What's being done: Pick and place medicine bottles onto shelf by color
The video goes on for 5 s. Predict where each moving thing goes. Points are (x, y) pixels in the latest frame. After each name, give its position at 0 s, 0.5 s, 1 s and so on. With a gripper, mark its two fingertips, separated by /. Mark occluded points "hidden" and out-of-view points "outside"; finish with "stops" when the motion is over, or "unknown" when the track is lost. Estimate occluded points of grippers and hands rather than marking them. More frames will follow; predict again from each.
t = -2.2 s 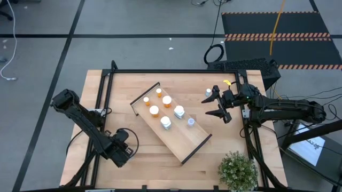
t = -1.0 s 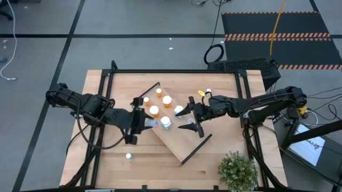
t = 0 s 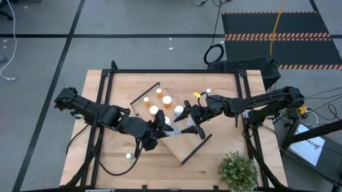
translucent lavender bottle: (172, 132) (173, 133) (173, 129) (174, 128) (175, 128) (175, 127) (175, 123) (174, 120) stops
robot's left gripper: (174, 129)/(170, 133) (173, 131)/(170, 135) (173, 127)/(170, 130) (174, 128)/(170, 131) (174, 124)/(169, 131) (172, 121)/(170, 134) (171, 118)/(173, 133) (171, 110)/(175, 124) stops
robot's right gripper: (178, 132)/(174, 122) (181, 138)/(175, 129) (180, 137)/(174, 127) (179, 135)/(174, 128) (178, 134)/(174, 127) (180, 129)/(177, 123) (179, 127)/(176, 120) (177, 123)/(175, 116) stops

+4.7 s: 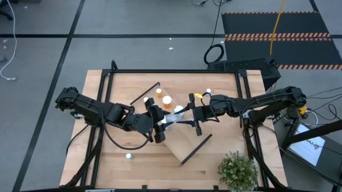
translucent lavender bottle: (173, 118) (173, 119) (173, 120) (173, 120) (173, 120) (172, 120) (165, 118) (156, 115) (153, 116) (160, 122) (164, 125)
robot's left gripper: (170, 113)/(173, 121) (170, 112)/(174, 123) (169, 115)/(172, 125) (170, 117)/(171, 124) (170, 117)/(172, 124) (171, 117)/(173, 124) (165, 119)/(166, 125) (154, 114)/(156, 120) (149, 116)/(151, 122) (154, 119)/(156, 126) (157, 123)/(158, 129)
robot's right gripper: (176, 122)/(175, 115) (177, 123)/(175, 115) (177, 122)/(175, 115) (177, 123)/(175, 115) (177, 123)/(175, 115) (177, 123)/(175, 115) (184, 128)/(181, 117) (196, 127)/(192, 116) (191, 122)/(189, 111) (172, 128)/(169, 116) (167, 132)/(164, 120)

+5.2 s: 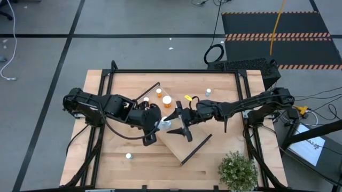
translucent lavender bottle: (164, 125) (164, 125) (165, 124) (168, 123) (172, 122) (174, 122) (180, 119) (185, 115) (187, 114) (187, 115) (185, 119)
robot's left gripper: (157, 123)/(159, 129) (160, 123)/(161, 129) (161, 116)/(164, 128) (166, 116)/(169, 131) (165, 114)/(170, 129) (173, 113)/(178, 126) (178, 113)/(183, 126) (182, 108)/(188, 120) (187, 106)/(193, 119) (190, 109)/(193, 117) (188, 113)/(191, 121)
robot's right gripper: (167, 132)/(164, 121) (166, 128)/(165, 122) (167, 127)/(165, 121) (170, 126)/(169, 120) (176, 126)/(173, 120) (178, 127)/(175, 120) (179, 124)/(176, 117) (188, 119)/(185, 112) (188, 119)/(185, 112) (188, 119)/(185, 112) (187, 122)/(183, 113)

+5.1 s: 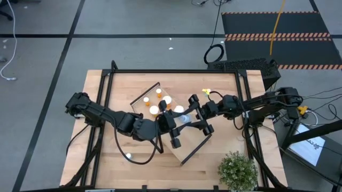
translucent lavender bottle: (185, 119) (183, 123) (182, 127) (181, 130) hidden hidden hidden hidden hidden (176, 133) (176, 133)
robot's left gripper: (188, 114)/(191, 122) (185, 120)/(187, 128) (181, 121)/(185, 127) (182, 126)/(185, 132) (178, 129)/(182, 135) (177, 129)/(180, 135) (176, 129)/(180, 137) (176, 128)/(180, 136) (176, 125)/(180, 133) (168, 111)/(173, 120) (151, 99)/(156, 108)
robot's right gripper: (186, 124)/(182, 113) (196, 129)/(189, 116) (207, 118)/(203, 104) (207, 122)/(203, 109) (207, 122)/(203, 108) (207, 122)/(203, 108) (207, 122)/(203, 108) (207, 122)/(203, 108) (207, 123)/(203, 109) (204, 116)/(204, 104) (206, 102)/(211, 92)

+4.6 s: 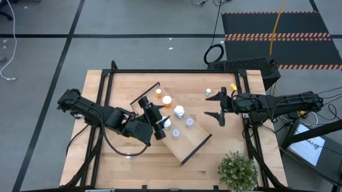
small teal bottle with white cap: (208, 93) (208, 93) (208, 93) (208, 93) (208, 93) (208, 93) (208, 93) (208, 92) (208, 95) (210, 100) (208, 109)
robot's left gripper: (166, 107)/(170, 116) (148, 99)/(153, 107) (140, 96)/(144, 104) stops
robot's right gripper: (204, 112)/(205, 100) (206, 99)/(212, 90) (201, 94)/(206, 86) (202, 95)/(207, 86) (204, 93)/(208, 85) (204, 94)/(208, 87) (206, 92)/(209, 88) (206, 92)/(208, 89) (206, 93)/(209, 91) (209, 100)/(211, 97) (209, 104)/(211, 101)

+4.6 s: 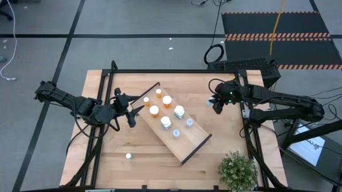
small teal bottle with white cap: (210, 101) (208, 111) (206, 121) (203, 129) (200, 131) (198, 133) stops
robot's left gripper: (141, 97)/(145, 105) (141, 97)/(145, 106) (141, 98)/(146, 106) (147, 102)/(151, 110) (149, 108)/(153, 116) (149, 108)/(153, 117) (149, 109)/(153, 118) (149, 109)/(153, 118) (149, 109)/(153, 118) (149, 109)/(153, 118) (148, 114)/(151, 124)
robot's right gripper: (209, 100)/(211, 97) (210, 106)/(211, 103) (205, 121)/(205, 117) (204, 131)/(204, 126) (199, 134)/(198, 129) (198, 135)/(197, 130) (198, 135)/(197, 130) (197, 136)/(196, 130) (196, 136)/(196, 130) (195, 138)/(194, 129) (200, 135)/(200, 125)

